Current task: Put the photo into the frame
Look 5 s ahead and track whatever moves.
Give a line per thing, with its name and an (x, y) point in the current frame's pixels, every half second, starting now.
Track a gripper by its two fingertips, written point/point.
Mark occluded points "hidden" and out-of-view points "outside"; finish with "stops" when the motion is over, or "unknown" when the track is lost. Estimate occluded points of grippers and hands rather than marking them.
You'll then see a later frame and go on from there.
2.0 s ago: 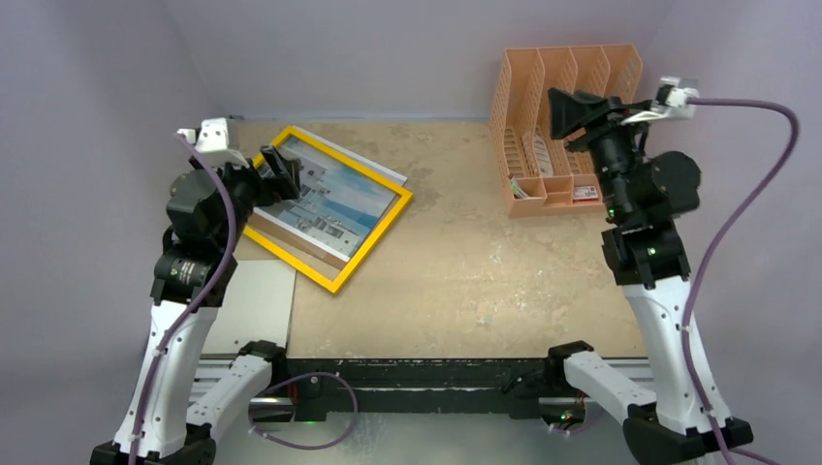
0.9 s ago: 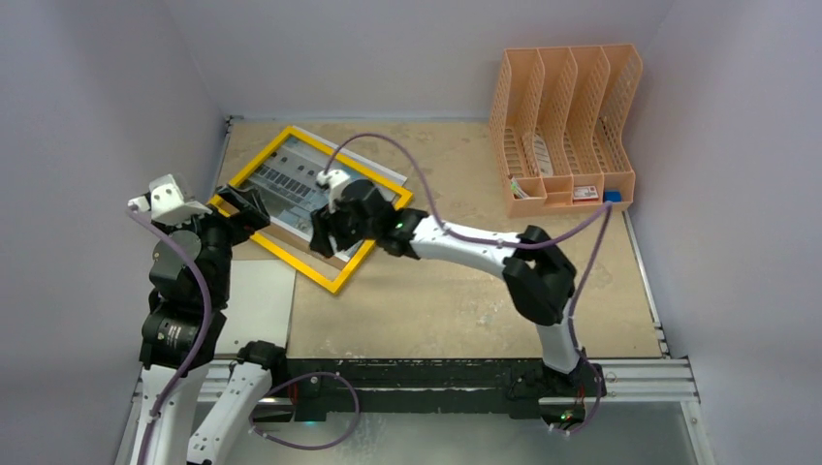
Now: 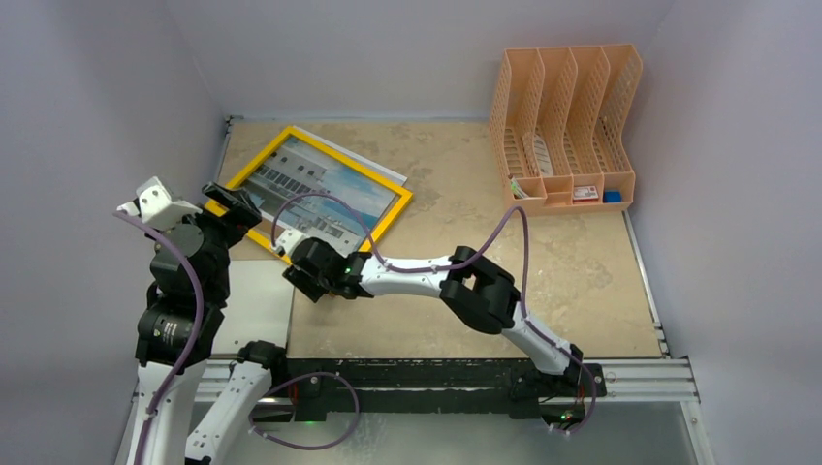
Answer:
yellow wooden picture frame: (311, 204) (324, 201) (337, 197) (350, 194) (351, 193) (351, 190) (354, 182) (358, 177) (360, 177) (361, 171) (380, 135)
robot's left gripper: (207, 212)/(244, 188) (209, 213)/(245, 189) (236, 237)/(270, 209) (285, 259)/(311, 233) (316, 252)/(332, 233) (325, 235)/(330, 229) (319, 215)/(326, 211) (320, 212)/(328, 209) (319, 216)/(328, 215) (312, 220)/(338, 216) (310, 200)/(337, 201)
robot's right gripper: (307, 287)/(320, 270) (313, 284)/(316, 280) (315, 272)/(319, 268) (340, 262)/(345, 259) (348, 268)/(352, 265) (345, 269)/(354, 263) (337, 235)/(360, 221) (314, 179)/(345, 172) (290, 181)/(313, 175) (297, 174)/(302, 173) (330, 129)/(334, 128)

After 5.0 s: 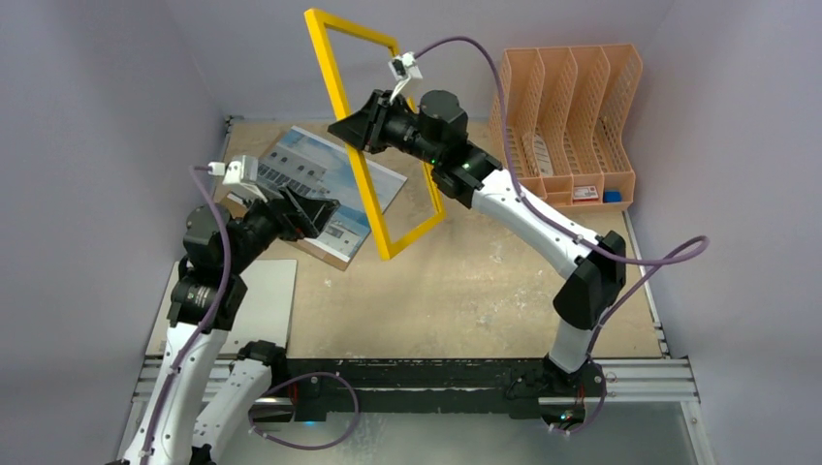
yellow wooden picture frame: (381, 132) (369, 159) (359, 181) (356, 196) (366, 214) (386, 218) (403, 213) (409, 228) (411, 225) (415, 234) (425, 235)
robot's left gripper: (309, 200)/(336, 200) (309, 211)/(334, 195) (340, 212)/(360, 197) (345, 218)/(360, 206) (341, 236)/(348, 231) (337, 246)/(344, 242) (339, 232)/(346, 229) (343, 236)/(350, 232) (344, 236)/(351, 233) (349, 241)/(356, 237) (352, 235)/(362, 229)
robot's right gripper: (330, 127)/(335, 127) (335, 154)/(338, 154) (337, 166)/(337, 168) (340, 167)/(339, 170) (349, 172)/(348, 176) (389, 163)/(395, 170) (428, 168)/(441, 172) (442, 197)/(456, 202) (449, 203)/(466, 209) (457, 210)/(473, 214) (469, 209)/(484, 213)

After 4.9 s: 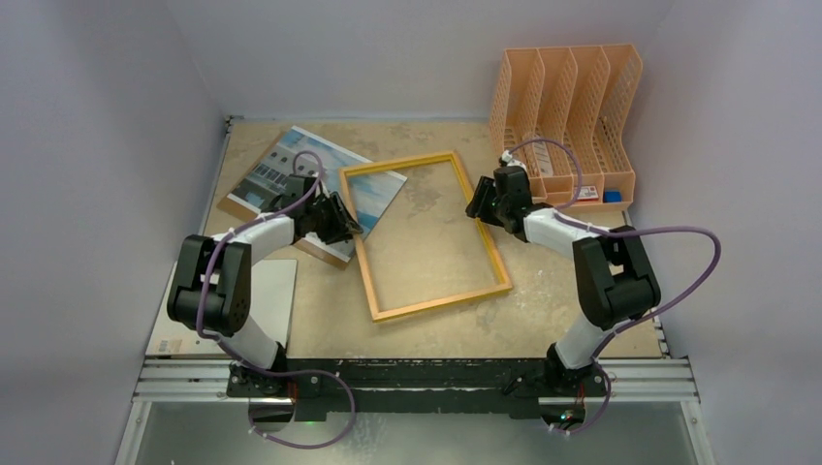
yellow wooden picture frame: (425, 235) (426, 236) (426, 236) (426, 236) (426, 233) (437, 226) stops
robot's left gripper: (352, 235)/(361, 229) (344, 238)/(361, 228) (308, 229)/(327, 218) (295, 245)/(316, 235) (301, 251)/(323, 243) (306, 251)/(327, 244) (299, 253)/(323, 244) (289, 248)/(317, 230) (312, 216)/(329, 204) (310, 235)/(326, 223) (292, 250)/(309, 238)
robot's right gripper: (467, 209)/(483, 214) (464, 214)/(480, 217) (372, 247)/(390, 242) (363, 272)/(373, 269) (363, 262)/(369, 262) (372, 245)/(381, 245) (357, 228)/(382, 226) (348, 243)/(369, 238) (344, 225)/(360, 225) (351, 214)/(368, 215) (347, 211)/(364, 212)

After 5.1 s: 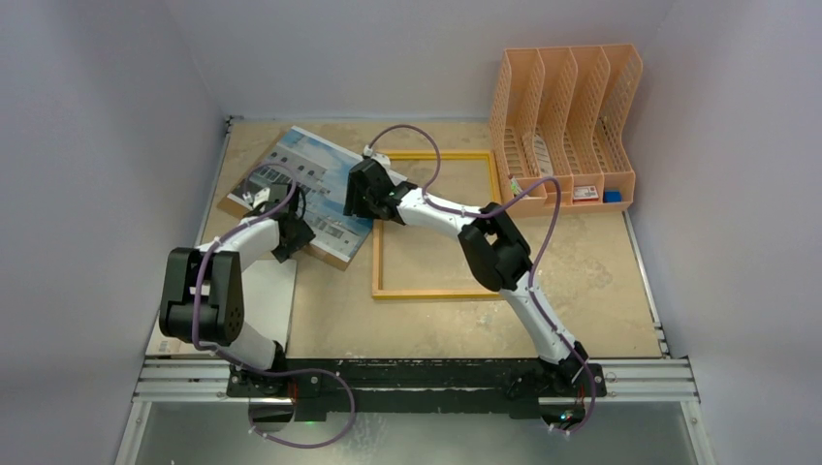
photo of a building: (319, 191) (319, 191) (319, 191) (319, 191) (319, 191) (319, 191) (315, 199) (311, 209) (310, 214) stops
brown backing board: (310, 199) (310, 199) (310, 199) (310, 199) (310, 199) (310, 199) (307, 205) (304, 212) stops
clear plastic sheet: (316, 194) (316, 194) (316, 194) (316, 194) (316, 194) (316, 194) (313, 201) (309, 211) (306, 218) stops
robot's left gripper: (289, 254)/(305, 242) (286, 247)/(305, 232) (299, 199)/(317, 184) (334, 125)/(347, 117) (352, 139)/(365, 133) (350, 148)/(365, 143) (330, 158)/(345, 158) (321, 166)/(335, 167) (312, 169)/(331, 170) (289, 200)/(315, 195) (290, 229)/(305, 222)
robot's right gripper: (348, 209)/(365, 210) (345, 172)/(365, 167) (347, 178)/(364, 172) (362, 160)/(377, 159) (376, 194)/(390, 193) (382, 205)/(397, 205) (382, 217)/(396, 217) (356, 236)/(367, 237) (340, 252)/(352, 255) (339, 274)/(351, 279) (336, 277)/(346, 283)

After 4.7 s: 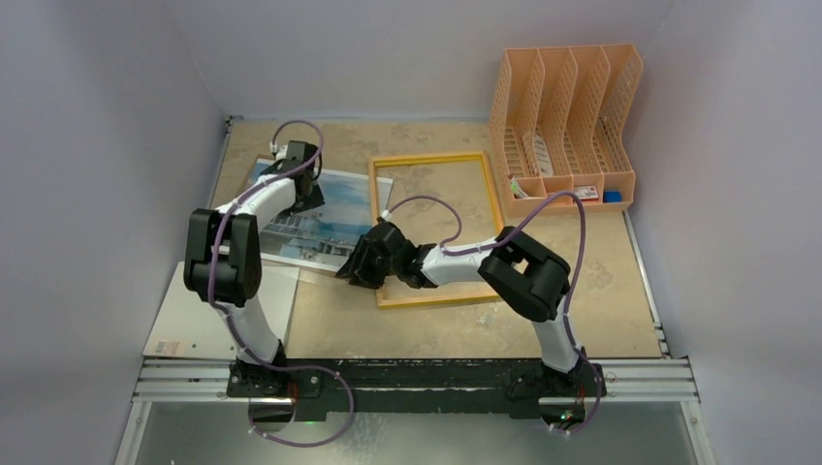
clear plastic sheet: (304, 222) (304, 222) (304, 222) (304, 222) (304, 222) (304, 222) (304, 222) (304, 222) (302, 221) (297, 220) (272, 214)
robot's left gripper: (289, 213)/(310, 206) (290, 231)/(303, 223) (290, 229)/(303, 222) (290, 229)/(302, 221) (278, 229)/(299, 215) (247, 218)/(275, 197) (249, 251)/(276, 227) (273, 275)/(293, 246) (281, 272)/(288, 244) (280, 252)/(280, 250) (266, 231)/(267, 229)
robot's right gripper: (338, 274)/(350, 280) (335, 278)/(345, 284) (329, 276)/(338, 283) (325, 276)/(329, 280) (325, 278)/(325, 278) (308, 265)/(308, 265) (308, 265)/(308, 265) (319, 265)/(319, 265) (316, 260)/(316, 260) (315, 258)/(318, 266) (346, 245)/(358, 263)

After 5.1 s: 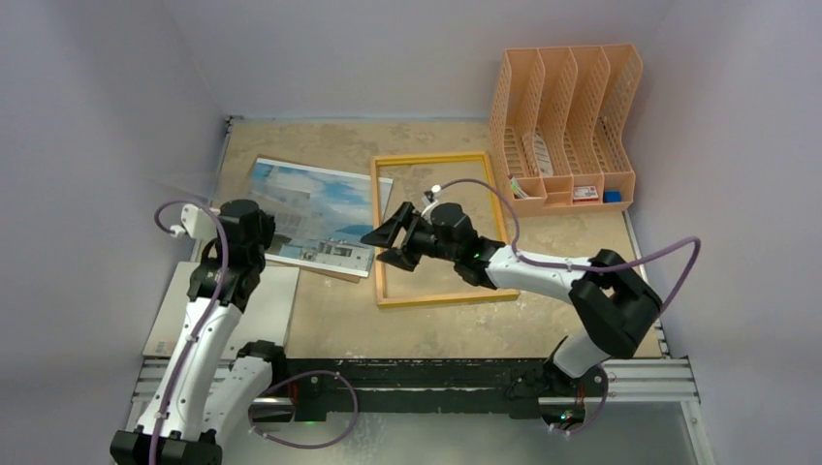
yellow wooden picture frame: (439, 229) (439, 229) (439, 229) (435, 230) (410, 245) stops
clear plastic sheet: (263, 212) (262, 174) (267, 154) (278, 157) (287, 162) (290, 147) (337, 114) (376, 84) (382, 75) (391, 72) (374, 115)
robot's left gripper: (263, 216)/(264, 214) (271, 176)/(273, 175) (261, 170)/(263, 169) (266, 173)/(268, 173) (278, 173)/(281, 172) (279, 162)/(282, 161) (309, 139)/(312, 140) (296, 130)/(298, 132) (298, 123)/(300, 124) (291, 123)/(305, 128) (256, 149)/(297, 134)
robot's right gripper: (364, 239)/(378, 254) (385, 220)/(409, 219) (376, 264)/(393, 258) (373, 271)/(380, 269) (350, 291)/(359, 290) (373, 232)/(395, 234) (408, 150)/(421, 153) (430, 148)/(428, 138) (435, 148)/(428, 141) (440, 148)/(440, 148) (427, 168)/(427, 168)

